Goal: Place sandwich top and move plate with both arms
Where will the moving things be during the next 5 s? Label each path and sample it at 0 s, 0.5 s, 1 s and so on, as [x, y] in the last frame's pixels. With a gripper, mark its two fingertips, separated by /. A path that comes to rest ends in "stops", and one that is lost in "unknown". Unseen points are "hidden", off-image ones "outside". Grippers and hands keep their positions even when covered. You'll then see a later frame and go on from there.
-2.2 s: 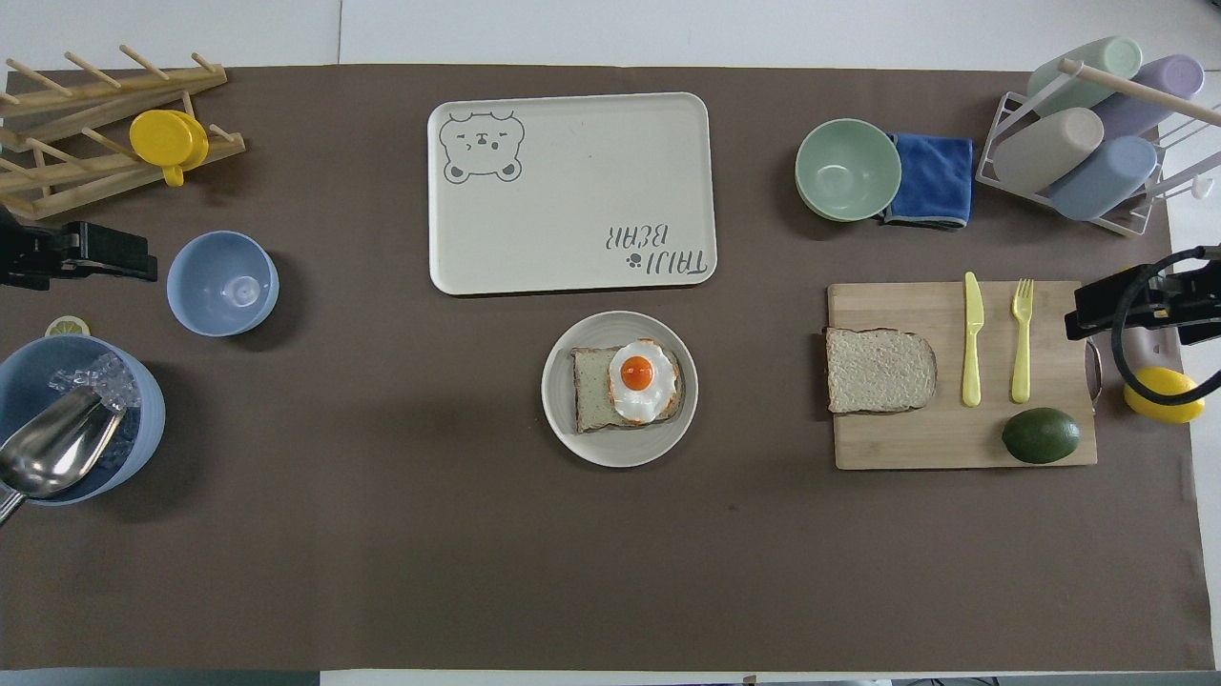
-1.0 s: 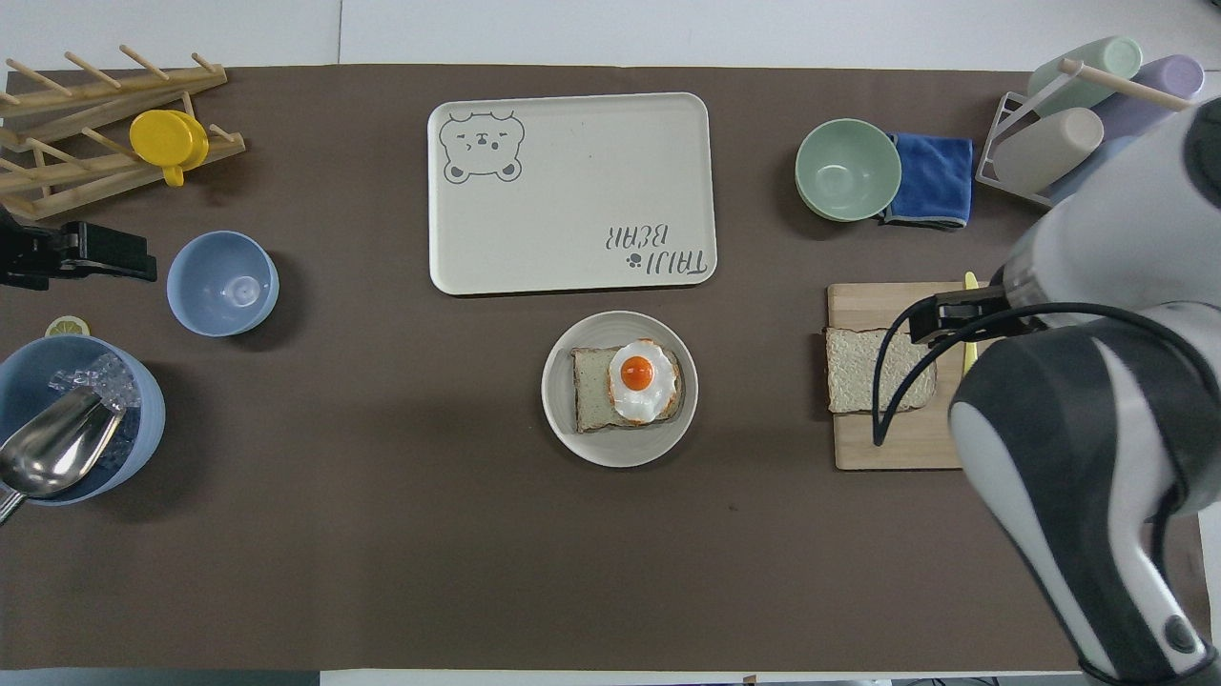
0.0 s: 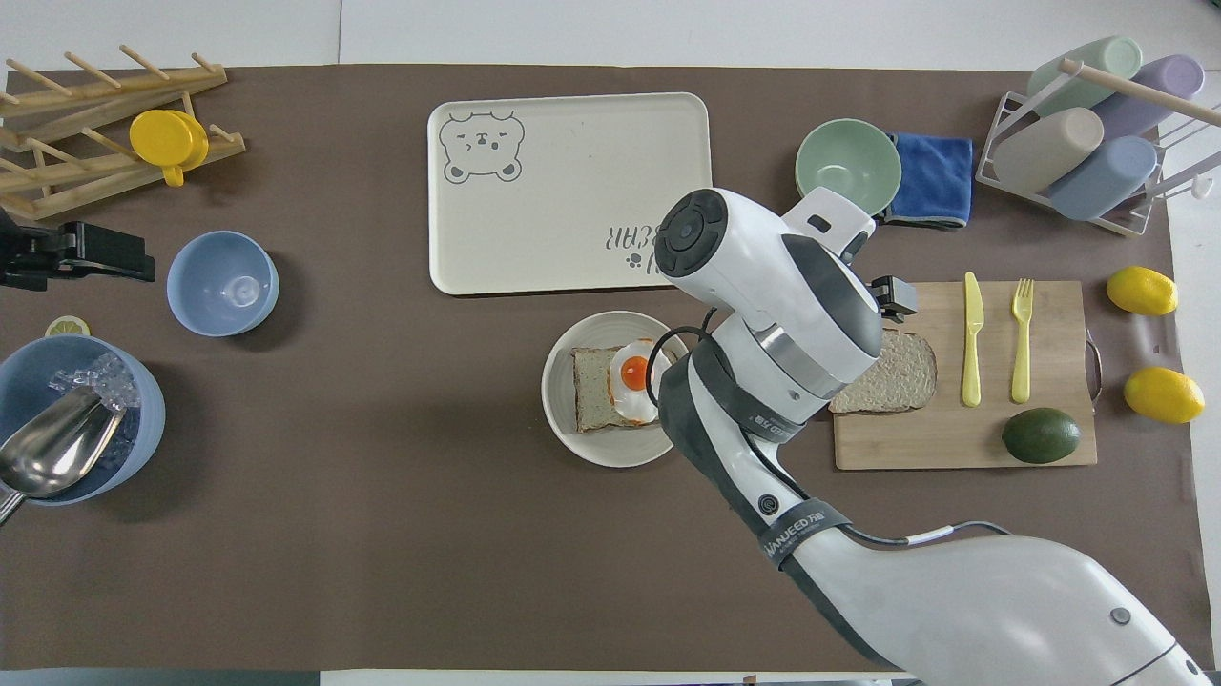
plain bread slice: [879, 370] [879, 370] [879, 370] [879, 370] [879, 370] [879, 370] [883, 370] [878, 356] [832, 357] [767, 370] [724, 376]
robot's right gripper: [892, 312]/[816, 323] [903, 312]/[829, 324] [869, 331]/[801, 340] [867, 348]/[801, 355] [866, 355]/[810, 360] [863, 360]/[811, 366] [844, 364]/[834, 365] [852, 347]/[846, 348] [818, 344]/[812, 346] [729, 368]/[723, 370] [693, 369]/[688, 371]

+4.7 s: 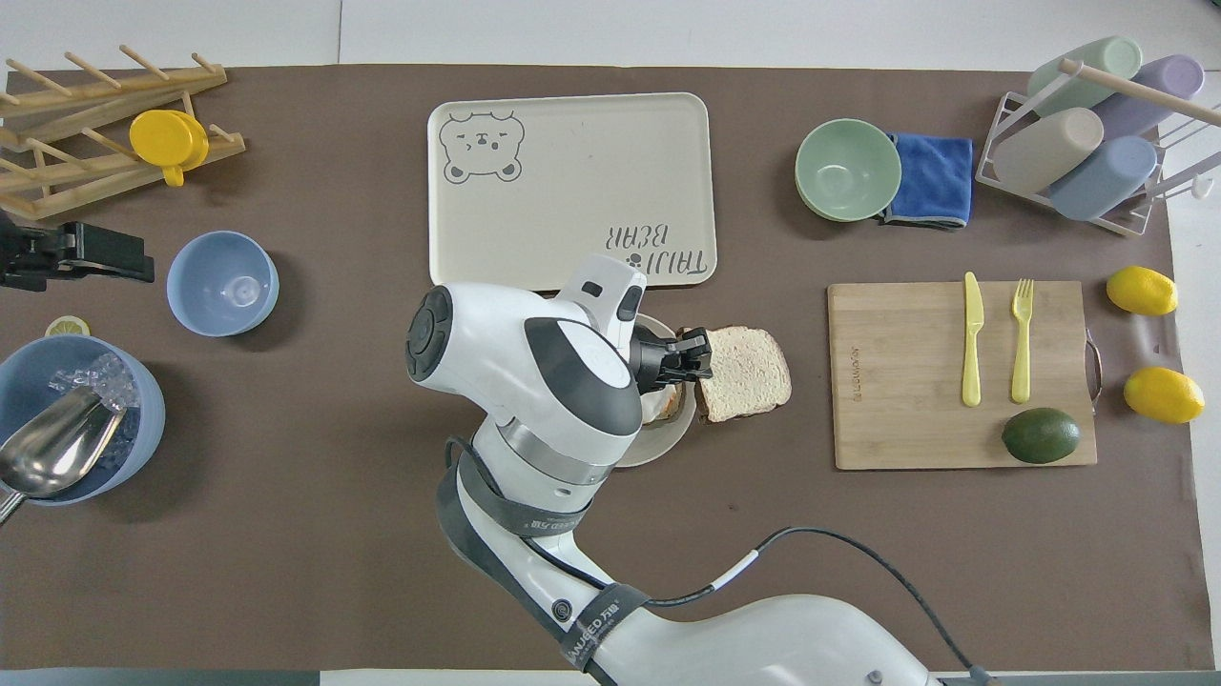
plain bread slice: [740, 373] [708, 380] [661, 393] [643, 389] [637, 393] stops
robot's left gripper: [141, 267]/[39, 276] [149, 272]/[47, 281] [149, 274]/[47, 282] [147, 279]/[45, 288] [146, 285]/[44, 293] [148, 287]/[47, 296] [193, 297]/[100, 306] [377, 322]/[295, 330] [528, 355]/[457, 363] [567, 370]/[502, 376] [568, 379]/[522, 381]
robot's right gripper: [704, 368]/[699, 371] [666, 381]/[661, 384] [622, 394]/[616, 395] [614, 376]/[608, 377] [613, 376]/[599, 377] [633, 372]/[568, 372] [729, 299]/[648, 296] [984, 248]/[889, 243] [1086, 305]/[978, 304] [1089, 337]/[985, 340] [1095, 365]/[992, 367]

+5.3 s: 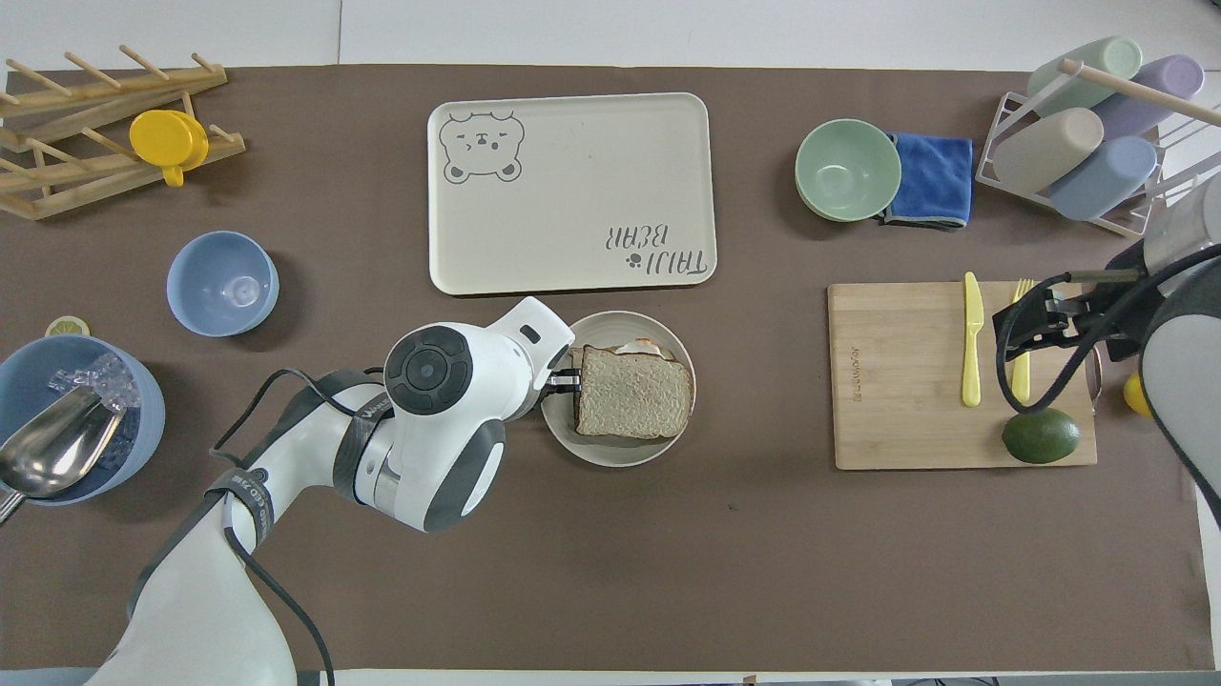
plain bread slice: [633, 394] [634, 381] [624, 344] [591, 251] [572, 175] [564, 156] [563, 167] stops
round white plate: [618, 389] [614, 377] [600, 345] [573, 256] [559, 183] [551, 163] [550, 172] stops
bread slice with fried egg: [628, 387] [624, 376] [609, 345] [577, 256] [561, 182] [554, 162] [554, 170] stops
robot's left gripper: [555, 380]/[537, 381] [552, 381]/[547, 381] [515, 335]/[512, 336] [489, 253]/[485, 254] [493, 197]/[490, 199] [486, 189]/[483, 191] [498, 202]/[479, 215] [455, 166]/[399, 204] [321, 152]/[250, 191] [217, 191]/[129, 224] [166, 284]/[65, 296]
robot's right gripper: [1101, 351]/[999, 352] [1176, 346]/[1074, 346] [1178, 325]/[1075, 327] stops

